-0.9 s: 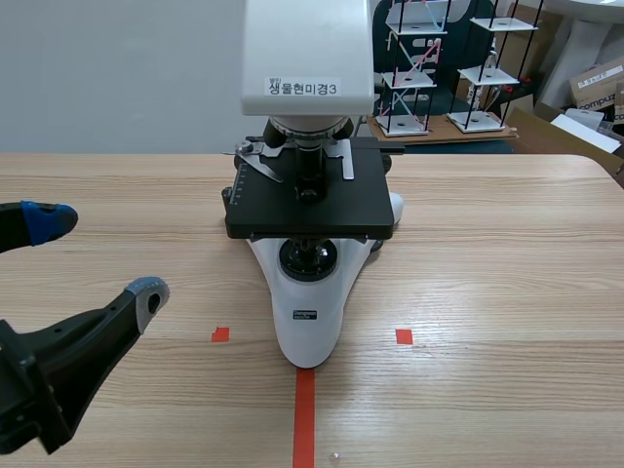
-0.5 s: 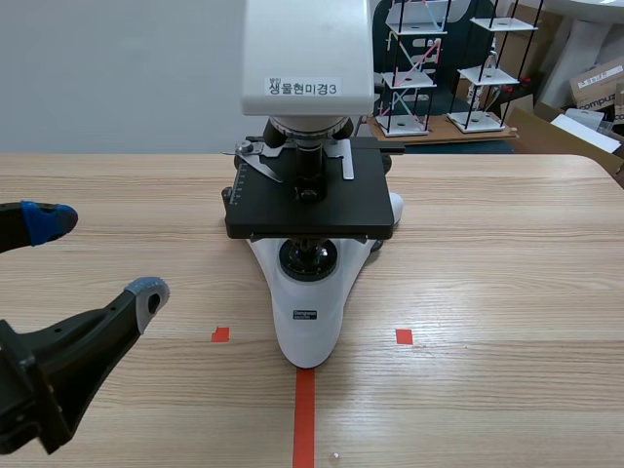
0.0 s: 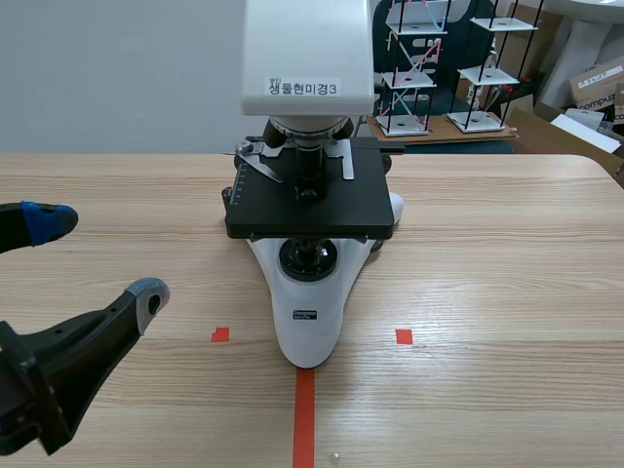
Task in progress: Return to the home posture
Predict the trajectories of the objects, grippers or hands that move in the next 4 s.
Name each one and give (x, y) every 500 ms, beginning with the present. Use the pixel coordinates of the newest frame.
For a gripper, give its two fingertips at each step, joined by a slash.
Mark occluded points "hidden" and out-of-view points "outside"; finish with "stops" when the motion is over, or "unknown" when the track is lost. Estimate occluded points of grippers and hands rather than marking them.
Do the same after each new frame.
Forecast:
robot's right gripper: outside outside outside (556, 76)/(591, 51) (489, 293)/(555, 200) (514, 332)/(572, 221) (513, 327)/(572, 215) stops

